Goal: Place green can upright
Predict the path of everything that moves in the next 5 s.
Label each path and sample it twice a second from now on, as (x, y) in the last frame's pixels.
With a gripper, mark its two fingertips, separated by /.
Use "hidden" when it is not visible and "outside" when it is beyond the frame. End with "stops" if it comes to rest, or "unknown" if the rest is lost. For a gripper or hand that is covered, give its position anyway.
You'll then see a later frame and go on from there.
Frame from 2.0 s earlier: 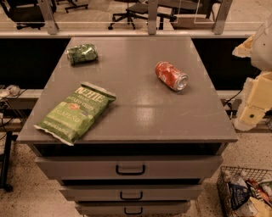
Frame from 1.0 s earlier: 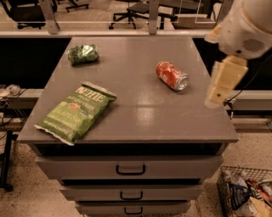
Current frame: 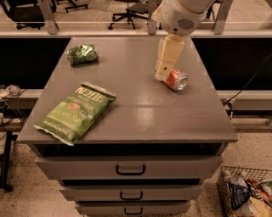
green can: (82, 55) (82, 55) (82, 55) (82, 55) (82, 55) (82, 55) (82, 55) (82, 55) (81, 56) (81, 54) (85, 48)
robot gripper: (160, 78)/(153, 17) (143, 70)/(141, 14) (122, 61)/(127, 15) (106, 58)/(113, 19) (94, 58)/(102, 23) (85, 61)/(94, 28) (79, 66)/(86, 35) (79, 67)/(84, 40) (81, 64)/(82, 46) (83, 60)/(84, 47) (88, 54)/(88, 42)

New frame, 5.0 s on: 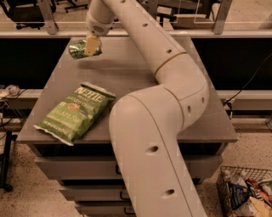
green can: (85, 48) (107, 30) (129, 12) (143, 12) (145, 16) hidden (163, 0) (158, 1) (156, 5) (155, 24) (149, 42)
robot gripper: (88, 54)/(88, 42) (112, 36)/(109, 24) (136, 19)/(131, 6) (150, 17)/(141, 6) (152, 19)/(142, 8) outside outside outside outside (146, 12)/(161, 16) (140, 33)/(154, 32)

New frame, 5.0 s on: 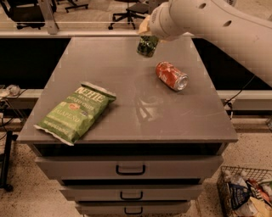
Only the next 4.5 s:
green can: (149, 42) (144, 49) (139, 54) (134, 56) (132, 58) (132, 58) stops
robot gripper: (140, 33)/(154, 32) (135, 43)/(147, 39) (130, 50)/(139, 44) (126, 55)/(133, 47) (124, 57)/(130, 49) (122, 58)/(130, 47) (116, 61)/(130, 44) (117, 46)/(136, 44) (121, 22)/(164, 37) outside

